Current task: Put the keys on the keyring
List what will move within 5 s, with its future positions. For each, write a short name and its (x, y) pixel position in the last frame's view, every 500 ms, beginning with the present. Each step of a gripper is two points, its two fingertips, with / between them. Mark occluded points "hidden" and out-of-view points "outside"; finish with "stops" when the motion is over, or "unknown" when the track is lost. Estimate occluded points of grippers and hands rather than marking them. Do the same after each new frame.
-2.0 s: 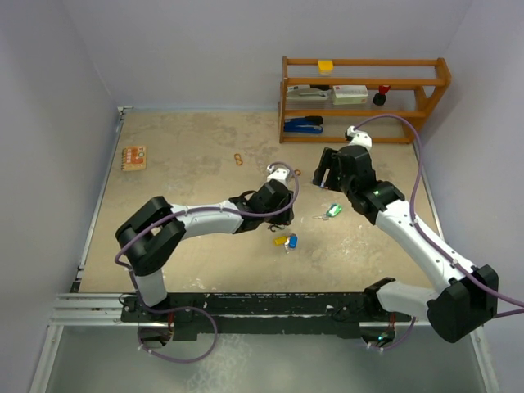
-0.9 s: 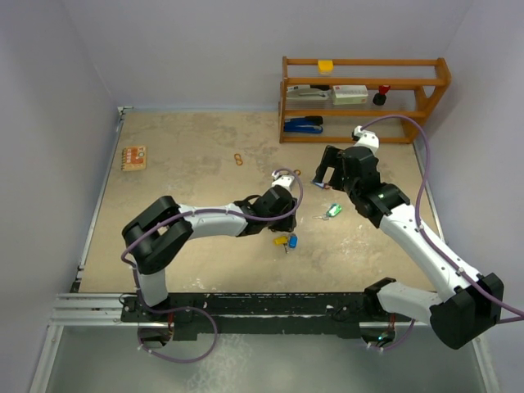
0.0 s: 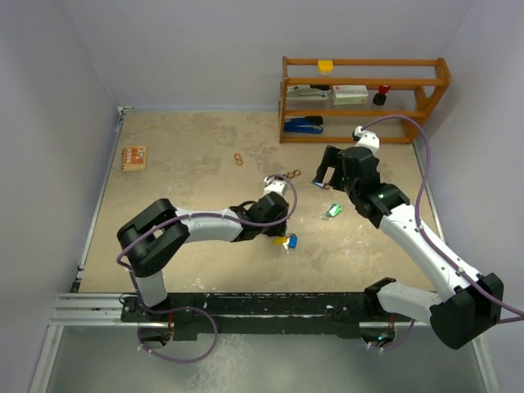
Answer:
black S-shaped carabiner: hidden (259, 230) (249, 218) stops
key with red tag: (277, 220) (277, 220) (277, 220) (277, 220) (277, 220) (277, 220) (277, 220) (277, 220) (277, 218) (276, 212) (275, 200)
robot's left gripper: (274, 226)/(285, 228) (258, 222)/(269, 223) (249, 211)/(260, 212) (253, 193)/(264, 194) (208, 171)/(219, 167) (201, 172)/(212, 167) (200, 174)/(211, 169) (200, 175)/(211, 170) (200, 175)/(211, 170) (200, 175)/(211, 170) (213, 188)/(223, 185)
robot's right gripper: (320, 169)/(348, 176) (320, 169)/(348, 176) (314, 175)/(341, 179) (300, 183)/(322, 182) (271, 198)/(287, 193) (266, 213)/(277, 208) (269, 218)/(277, 215) (269, 218)/(275, 216) (270, 217)/(273, 216) (274, 211)/(274, 211) (275, 190)/(275, 190)

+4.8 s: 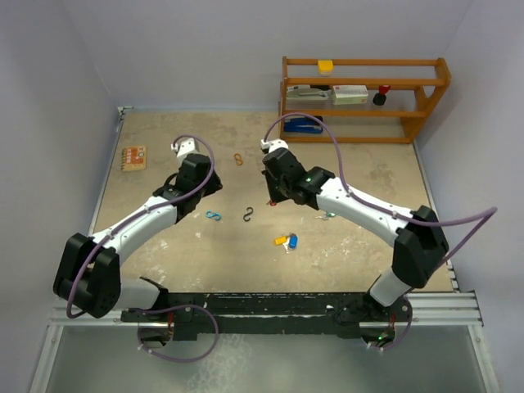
black S-shaped carabiner: (248, 214) (248, 214) hidden hidden hidden hidden hidden hidden hidden (267, 189) (270, 189)
key with red tag: (272, 202) (282, 197) (296, 188) (297, 188) (296, 188) (296, 188) (296, 188) (296, 189) (292, 192) (284, 195) (282, 196)
robot's left gripper: (208, 183)/(218, 179) (234, 198)/(246, 196) (240, 211)/(252, 210) (241, 212)/(252, 211) (243, 212)/(253, 212) (245, 211)/(253, 211) (245, 213)/(253, 213) (248, 211)/(249, 211) (256, 180)/(258, 180) (264, 175)/(266, 175) (270, 184)/(271, 184)
robot's right gripper: (274, 192)/(274, 192) (283, 185)/(283, 185) (298, 179)/(298, 179) (299, 179)/(299, 179) (300, 179)/(300, 179) (300, 178)/(300, 178) (300, 178)/(300, 178) (300, 178)/(300, 178) (293, 186)/(293, 186) (283, 188)/(283, 188) (281, 186)/(281, 186)

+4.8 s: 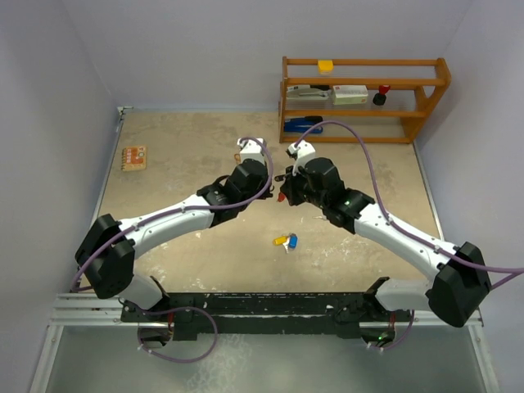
robot's left gripper: (269, 182)/(270, 182) (272, 183)/(273, 184) (275, 184)/(277, 184) (277, 187)/(278, 187) (278, 188)/(279, 189) (278, 188)/(279, 189) (277, 188)/(278, 188) (277, 187)/(278, 188) (278, 189)/(279, 190) (279, 188)/(280, 188) (280, 185)/(281, 185)

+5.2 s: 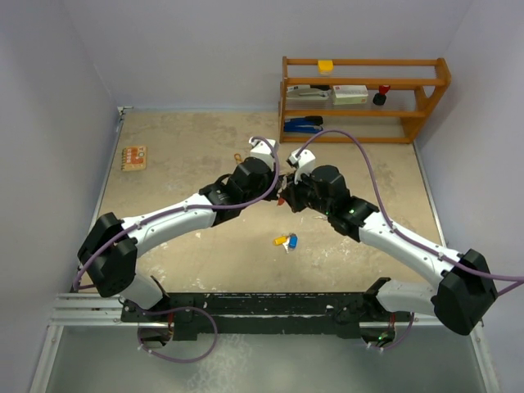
black S-shaped carabiner: (278, 188) (273, 185) (272, 184) (278, 187) (283, 191) (288, 194) (291, 193) (293, 193) (295, 192) (301, 192) (302, 193)
key with red tag: (281, 200) hidden (275, 192) (277, 196) (279, 200) (285, 203) (290, 202) (293, 203) (295, 203) stops
robot's left gripper: (279, 183)/(280, 184) (270, 175)/(271, 175) (274, 172)/(275, 173) (279, 187)/(280, 188) (284, 185)/(285, 186) (291, 191)/(292, 192) (294, 188)/(295, 189) (294, 187)/(295, 188) (293, 187)/(299, 194) (272, 179)/(284, 187) (244, 171)/(265, 174)
robot's right gripper: (280, 194)/(280, 194) (286, 188)/(303, 182) (292, 187)/(307, 184) (294, 180)/(308, 180) (290, 181)/(302, 182) (289, 180)/(298, 181) (290, 179)/(294, 179) (292, 177)/(292, 177) (295, 178)/(295, 178) (302, 178)/(302, 178) (303, 181)/(303, 181)

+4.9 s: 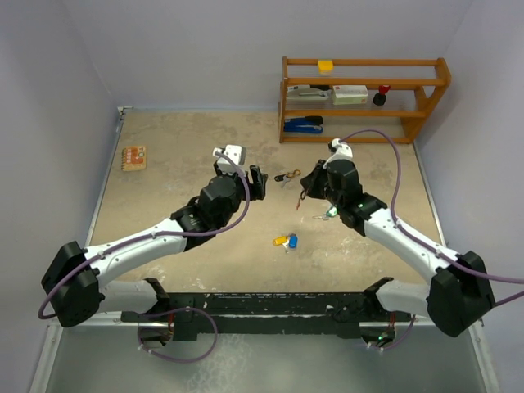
black S-shaped carabiner: (303, 193) (299, 194) (294, 196) (292, 198) (297, 201) (297, 201) hidden hidden hidden hidden hidden
key with red tag: (299, 204) (293, 204) (289, 206) (288, 207) (292, 209) (292, 209) hidden hidden hidden hidden hidden
key with yellow tag: (282, 242) (282, 242) (282, 242) (282, 242) (282, 242) (282, 242) (282, 242) (281, 242) (281, 242) (280, 239) (280, 221)
robot's left gripper: (246, 171)/(266, 175) (236, 170)/(260, 171) (235, 170)/(260, 171) (235, 170)/(260, 170) (235, 171)/(260, 171) (231, 172)/(256, 171) (227, 173)/(252, 171) (227, 173)/(252, 170) (226, 173)/(251, 170) (225, 172)/(250, 169) (217, 182)/(242, 177)
robot's right gripper: (303, 180)/(303, 180) (298, 183)/(298, 183) (290, 186)/(290, 186) (290, 186)/(290, 186) (290, 181)/(299, 183) (288, 201)/(299, 200) (282, 229)/(291, 227) (280, 231)/(287, 229) (281, 234)/(285, 233) (283, 233)/(283, 233) (284, 212)/(284, 212)

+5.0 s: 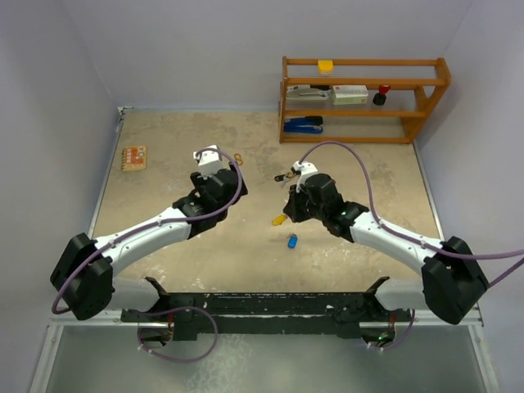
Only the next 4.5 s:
key with yellow tag: (280, 219) (287, 213) (290, 210) stops
robot's left gripper: (215, 185)/(239, 178) (209, 208)/(226, 193) (216, 214)/(229, 199) (213, 219)/(225, 205) (207, 221)/(218, 206) (206, 217)/(219, 204) (210, 210)/(224, 199) (215, 205)/(230, 196) (211, 208)/(227, 199) (212, 212)/(230, 205)
robot's right gripper: (284, 210)/(284, 210) (287, 204)/(287, 204) (292, 199)/(292, 199) stops

